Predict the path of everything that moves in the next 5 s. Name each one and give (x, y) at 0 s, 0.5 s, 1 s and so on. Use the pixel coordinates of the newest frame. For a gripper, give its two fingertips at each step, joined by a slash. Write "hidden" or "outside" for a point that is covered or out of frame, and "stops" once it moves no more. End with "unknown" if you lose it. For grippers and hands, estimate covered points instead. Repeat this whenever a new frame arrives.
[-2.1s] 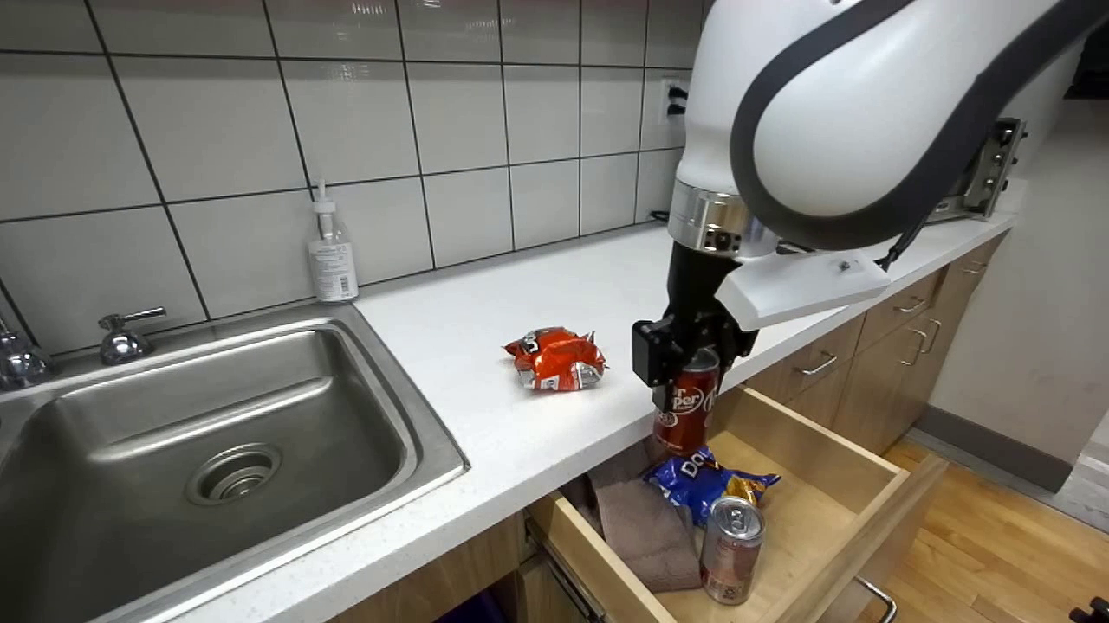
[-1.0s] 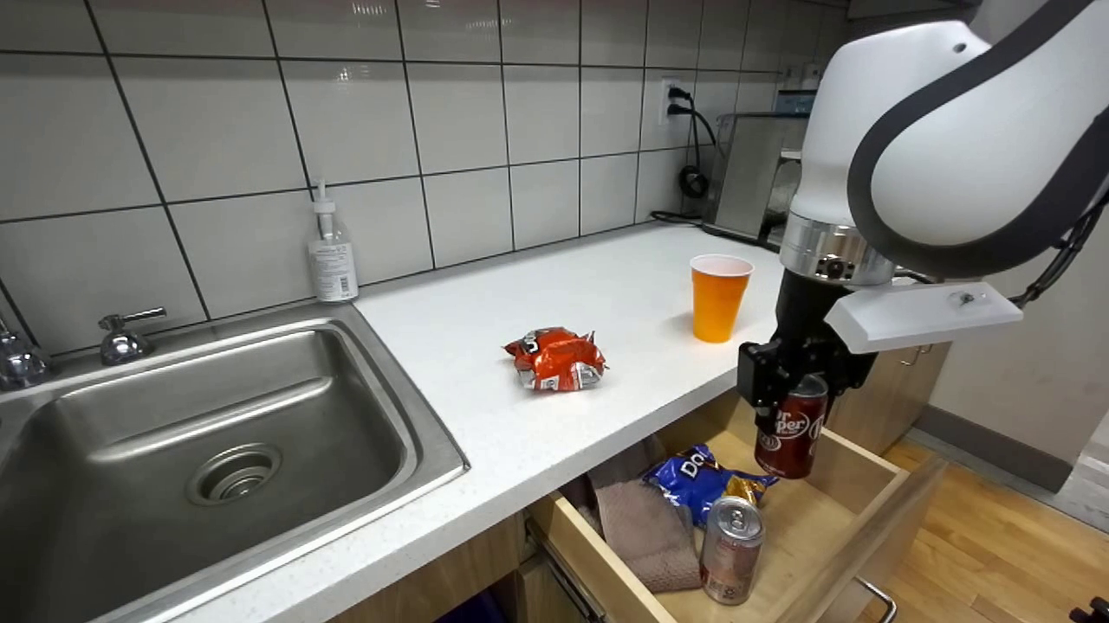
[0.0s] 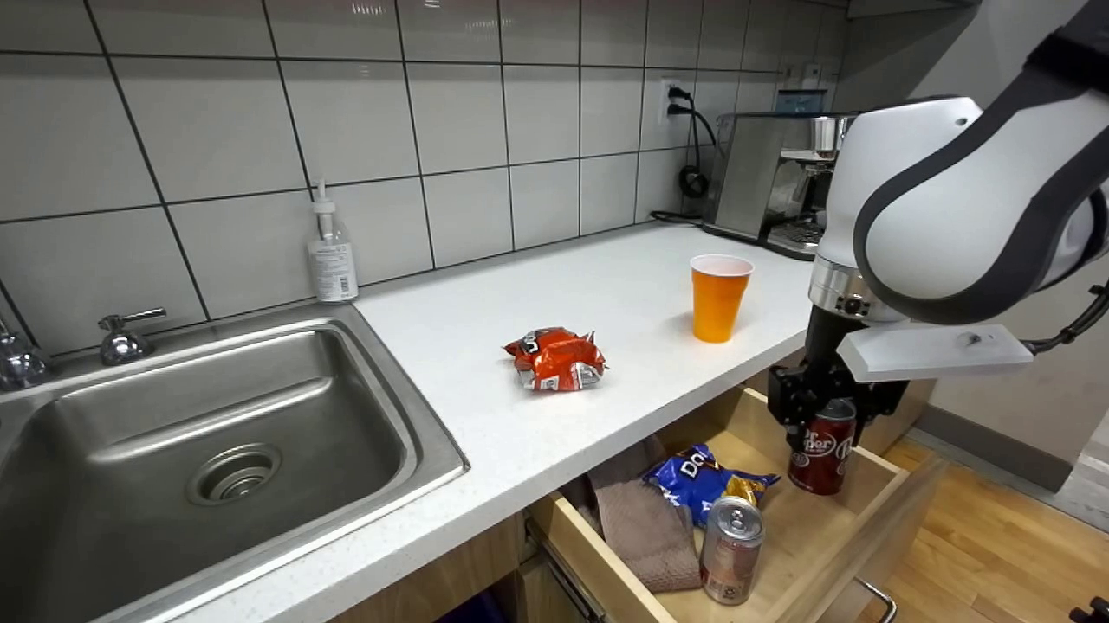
dark red Dr Pepper can: (823, 447) (817, 462) (810, 477) (790, 478) (770, 477) (761, 476) (750, 473) stops
blue Doritos bag: (707, 485) (707, 485) (707, 485) (698, 482) (687, 480) (675, 481) stops
gripper: (843, 441)/(796, 447) (844, 458)/(798, 464) (834, 472)/(787, 476) (812, 475)/(767, 478) (788, 472)/(744, 475) (783, 471)/(733, 474) (775, 450)/(711, 455) (803, 436)/(737, 444) (829, 418)/(762, 429) (857, 409)/(794, 429) (863, 408)/(802, 430)

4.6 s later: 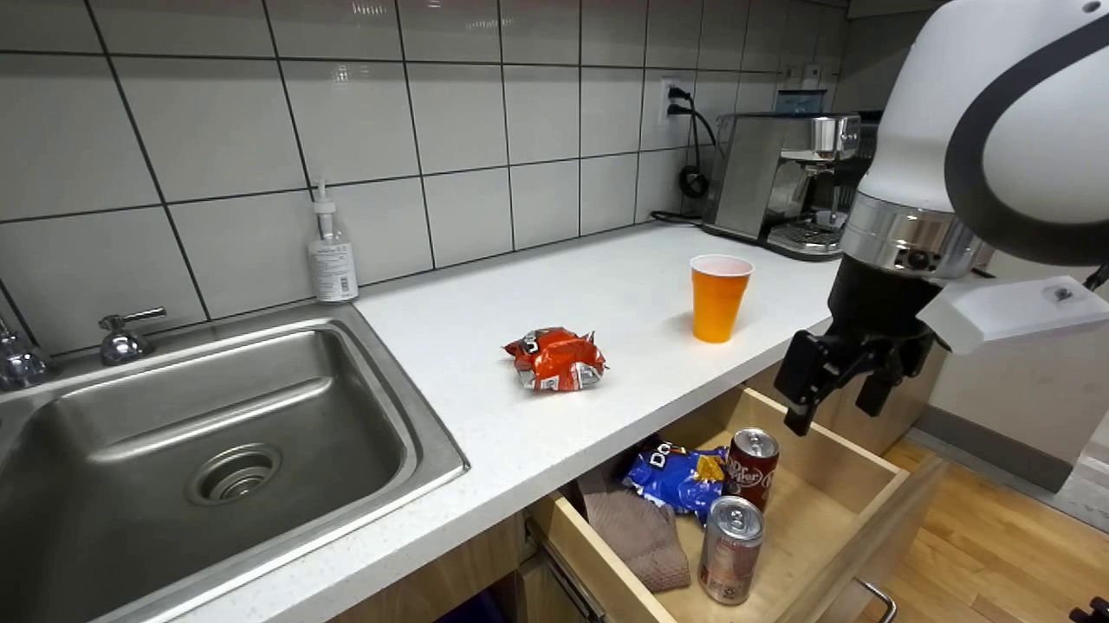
gripper: (861, 409)/(798, 430) (863, 408)/(802, 430) (863, 408)/(802, 430) (863, 408)/(802, 430) (888, 413)/(828, 439) (930, 432)/(869, 460) (953, 450)/(895, 480) (966, 480)/(914, 518) (964, 519)/(917, 564) (955, 541)/(909, 591) (924, 547)/(878, 595)

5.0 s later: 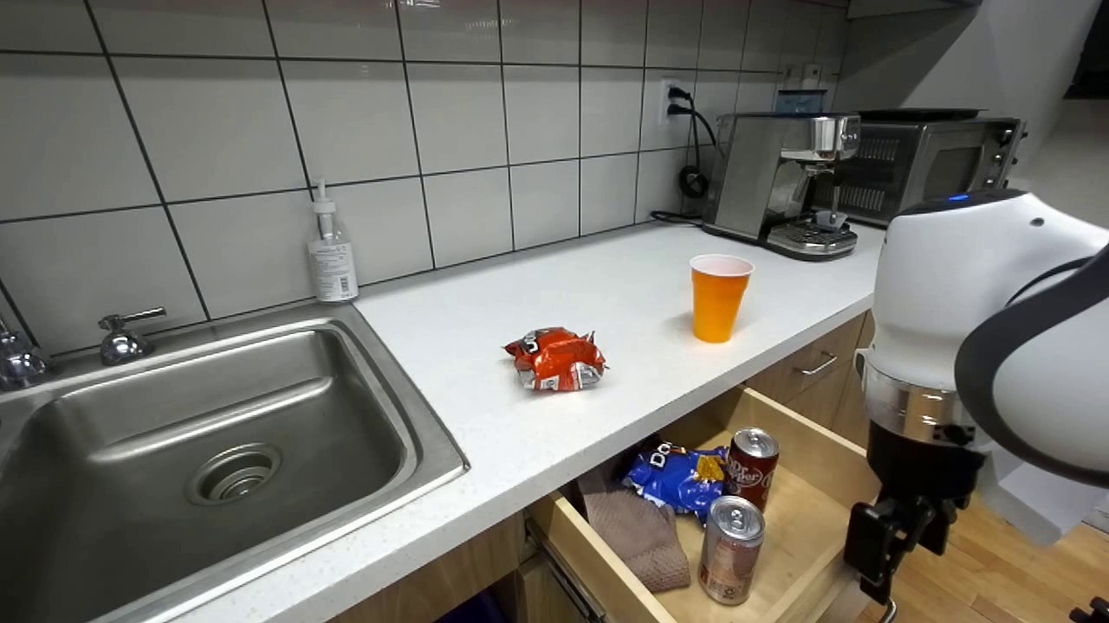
dark red Dr Pepper can: (749, 472) (738, 465) (724, 456) (707, 445) (692, 434) (686, 428) stops
wooden drawer with metal handle: (728, 528) (716, 520) (701, 511) (683, 499) (664, 486) (649, 476) (641, 471) (635, 467) (629, 464) stops
blue Doritos bag: (677, 478) (669, 470) (657, 461) (642, 450) (625, 438) (615, 431) hidden hidden hidden hidden hidden
silver soda can: (731, 550) (718, 540) (702, 526) (680, 508) (659, 489) (643, 476) (635, 471) stops
brown towel: (627, 521) (619, 512) (608, 501) (593, 486) (577, 472) (565, 460) (559, 454) stops
gripper: (924, 547)/(878, 595) (896, 540)/(851, 585) (878, 523)/(832, 566) (853, 497)/(808, 536) (815, 472)/(771, 505) (789, 461)/(747, 491) (775, 453)/(733, 483) (762, 445)/(721, 474) (754, 440)/(714, 469) (759, 449)/(717, 476) (800, 452)/(755, 478)

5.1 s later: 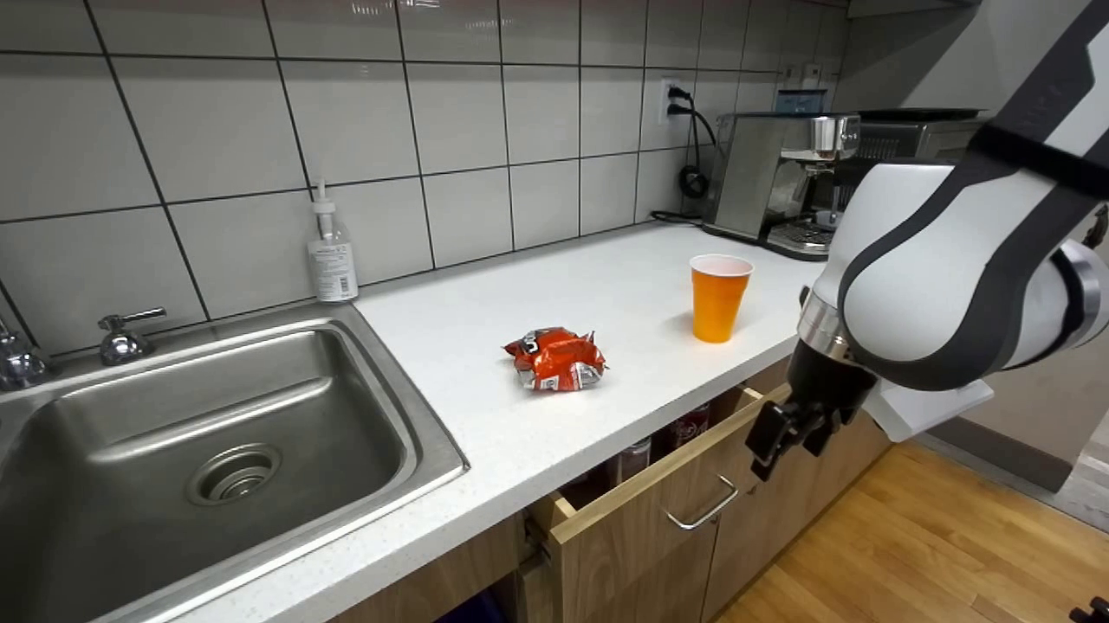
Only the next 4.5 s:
gripper: (807, 450)/(762, 476) (802, 444)/(762, 472) (781, 441)/(745, 471) (758, 448)/(724, 479) (743, 449)/(711, 480) (735, 443)/(701, 474) (735, 442)/(701, 473) (765, 435)/(729, 465) (830, 444)/(789, 475) (898, 437)/(853, 468)

